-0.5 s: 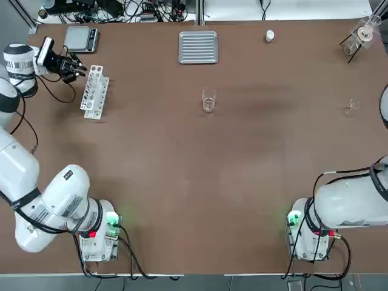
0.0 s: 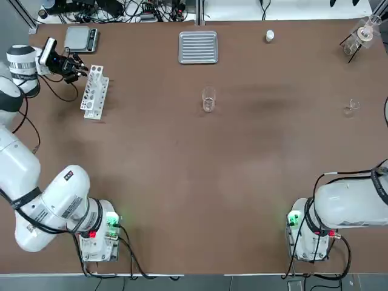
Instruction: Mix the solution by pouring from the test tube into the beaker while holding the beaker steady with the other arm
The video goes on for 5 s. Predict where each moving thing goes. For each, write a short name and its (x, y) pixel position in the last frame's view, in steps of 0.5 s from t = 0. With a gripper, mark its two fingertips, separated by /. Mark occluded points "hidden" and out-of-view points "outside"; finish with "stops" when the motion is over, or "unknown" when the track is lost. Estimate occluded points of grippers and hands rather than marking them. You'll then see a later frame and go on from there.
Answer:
left gripper: (88, 69)/(86, 75) (89, 69)/(87, 75) (89, 70)/(88, 76) (90, 70)/(88, 76) (92, 73)/(90, 79) (93, 75)/(92, 81) (94, 75)/(92, 82) (94, 74)/(92, 83) (92, 69)/(87, 85) (79, 60)/(73, 81) (60, 38)/(52, 60)
right gripper: (332, 7)/(355, 5) (329, 8)/(352, 7) (327, 10)/(350, 9) (327, 8)/(351, 8) (327, 11)/(350, 10) (325, 11)/(349, 10) (326, 9)/(350, 7) (326, 7)/(351, 5) (327, 7)/(351, 5) (327, 6)/(352, 4) (327, 3)/(352, 2)

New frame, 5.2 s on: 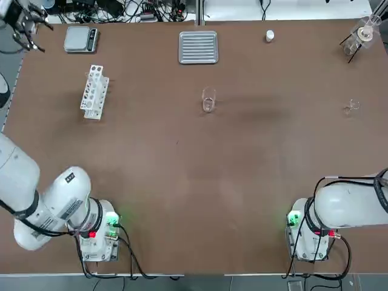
left gripper: (53, 28)/(44, 51) (59, 24)/(55, 31) outside outside outside outside outside outside outside outside outside

